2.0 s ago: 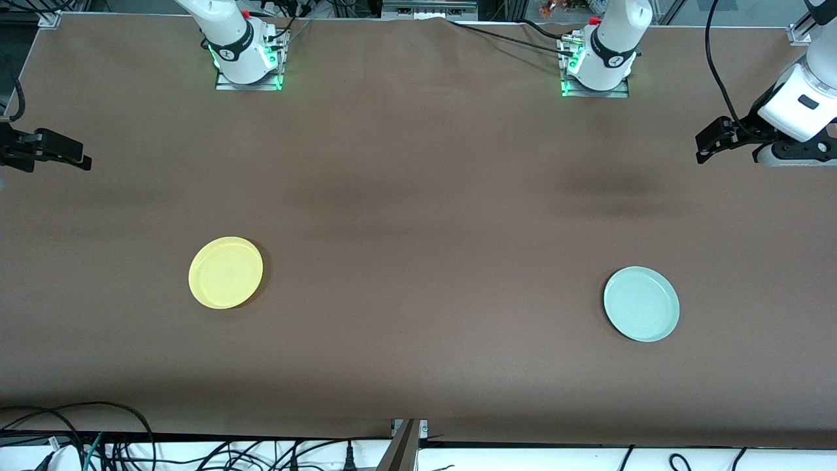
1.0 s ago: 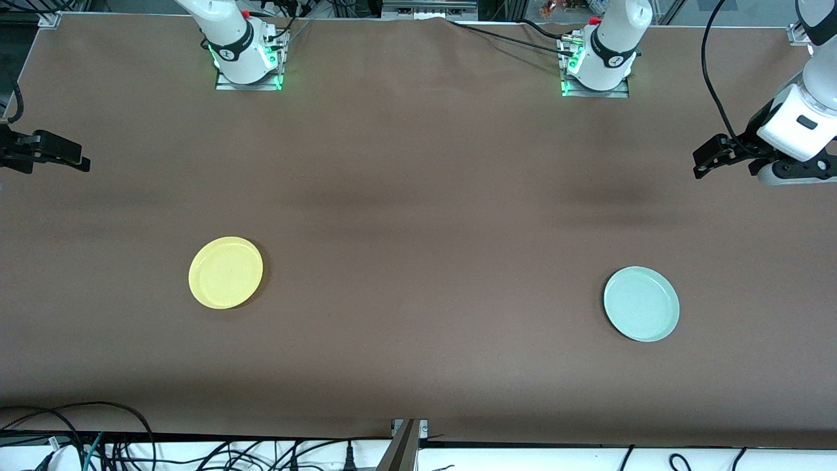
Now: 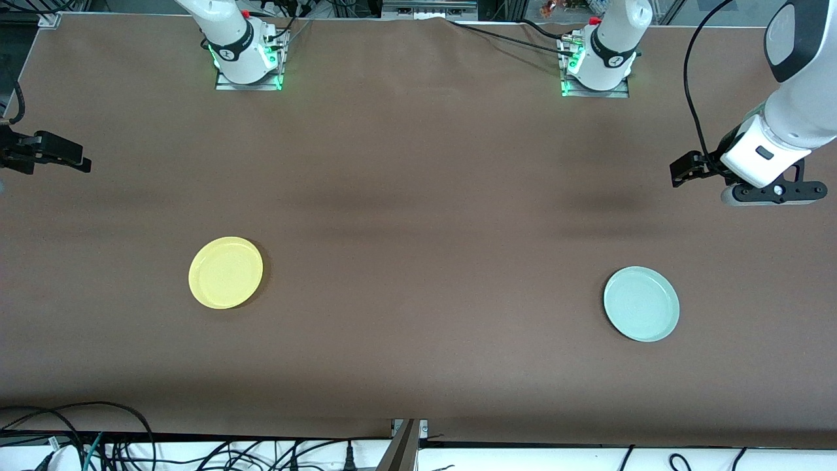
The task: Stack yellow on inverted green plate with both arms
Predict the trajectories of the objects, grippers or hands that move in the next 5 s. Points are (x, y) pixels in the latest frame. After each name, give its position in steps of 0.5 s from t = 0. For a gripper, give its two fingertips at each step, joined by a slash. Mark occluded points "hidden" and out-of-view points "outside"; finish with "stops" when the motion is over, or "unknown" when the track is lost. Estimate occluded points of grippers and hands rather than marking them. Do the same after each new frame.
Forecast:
robot's left gripper: (675, 182)/(724, 181) (678, 183)/(725, 180) (670, 196)/(715, 193) (659, 214)/(700, 211) (646, 227)/(684, 224) (642, 233)/(678, 229) (639, 259)/(674, 255) (660, 285)/(696, 282) (657, 289)/(687, 286) (667, 293)/(675, 293) (667, 294)/(674, 294)

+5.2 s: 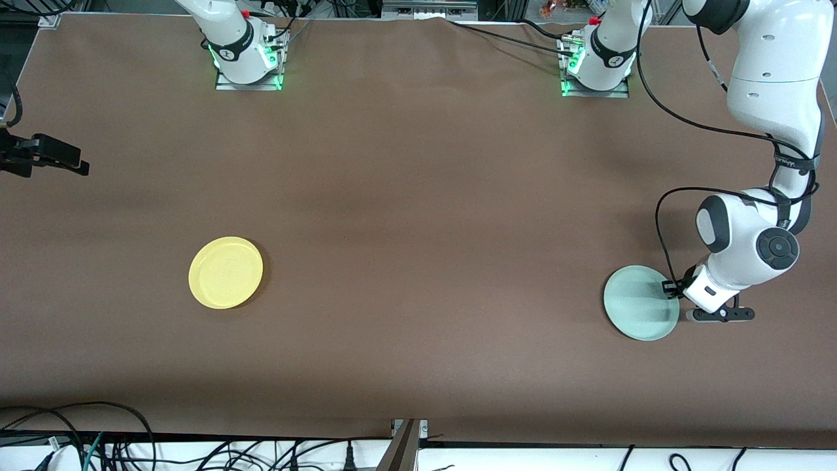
pale green plate: (641, 304) (641, 304) (641, 304) (640, 295) (633, 289) (614, 279) (554, 256) (495, 231) (462, 231) (442, 236) (432, 234)
robot's left gripper: (668, 295)/(676, 295) (669, 294)/(682, 294) (670, 294)/(680, 294) (675, 295)/(676, 295) (682, 292)/(684, 293) (661, 281)/(663, 281) (590, 248)/(592, 248) (509, 213)/(510, 213) (476, 207)/(477, 207) (441, 220)/(442, 220) (433, 223)/(434, 222)
robot's right gripper: (32, 172)/(85, 170) (32, 172)/(85, 170) (32, 172)/(85, 170) (32, 172)/(85, 170) (32, 172)/(85, 170) (32, 172)/(85, 170) (31, 172)/(84, 170) (32, 173)/(85, 171) (42, 190)/(93, 189) (56, 204)/(106, 202) (56, 205)/(106, 202)

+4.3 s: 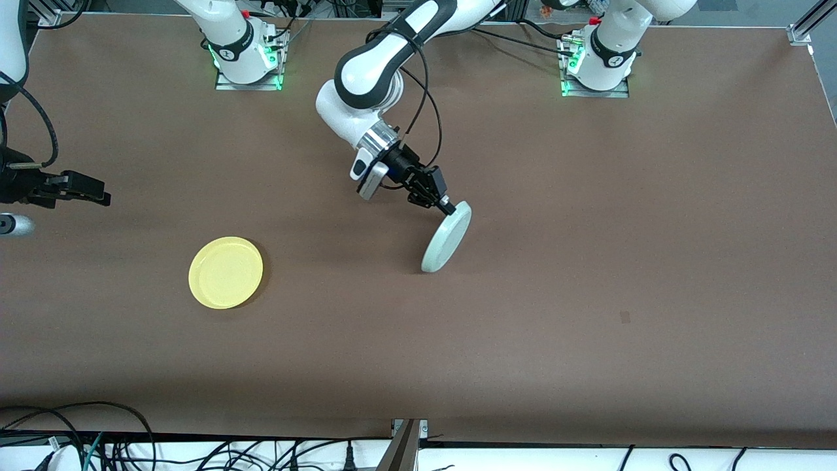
pale green plate: (446, 237) (435, 235) (425, 233) (409, 233) stops
robot's left gripper: (454, 214)/(454, 213) (436, 225)/(437, 224) (421, 215)/(426, 211) (392, 209)/(416, 196) (349, 206)/(381, 199) (340, 237)/(371, 221) (389, 253)/(420, 227) (456, 254)/(493, 230) (508, 254)/(551, 238) (584, 233)/(634, 225) (665, 198)/(720, 198)
robot's right gripper: (56, 203)/(106, 201) (56, 205)/(106, 202) (57, 205)/(107, 203) (65, 209)/(114, 207) (92, 235)/(138, 232) (123, 268)/(162, 267) (157, 277)/(192, 280) (171, 273)/(202, 277) (176, 271)/(203, 276) (185, 272)/(201, 275) (193, 272)/(198, 273)

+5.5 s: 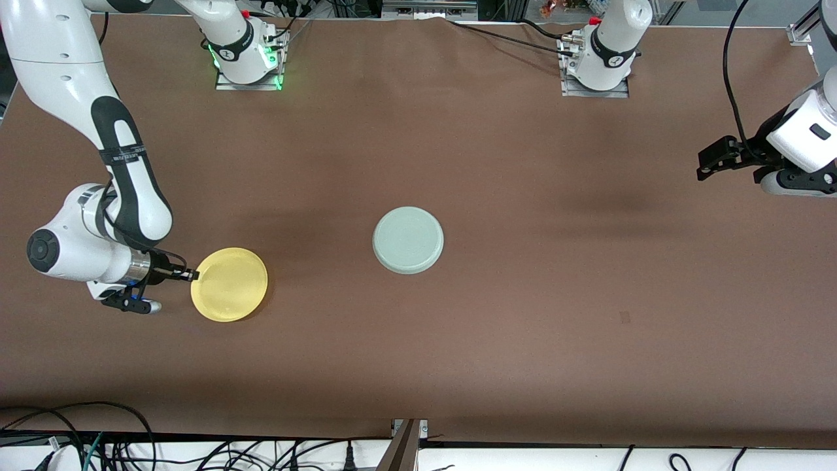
yellow plate: (229, 284) (238, 278) (296, 258) (351, 248) (403, 241) (408, 237) stops
robot's left gripper: (700, 175)/(752, 178) (694, 180)/(745, 184) (706, 183)/(757, 185) (707, 200)/(759, 202) (705, 201)/(758, 204) (685, 196)/(738, 201) (689, 201)/(744, 206) stops
robot's right gripper: (195, 275)/(196, 276) (199, 271)/(200, 271) (252, 254)/(253, 254) (331, 243)/(332, 243) (366, 234)/(367, 234) (373, 230)/(374, 230) (374, 229)/(374, 229) (370, 225)/(373, 225) (319, 241)/(345, 243) (206, 245)/(248, 244) (119, 198)/(167, 200)

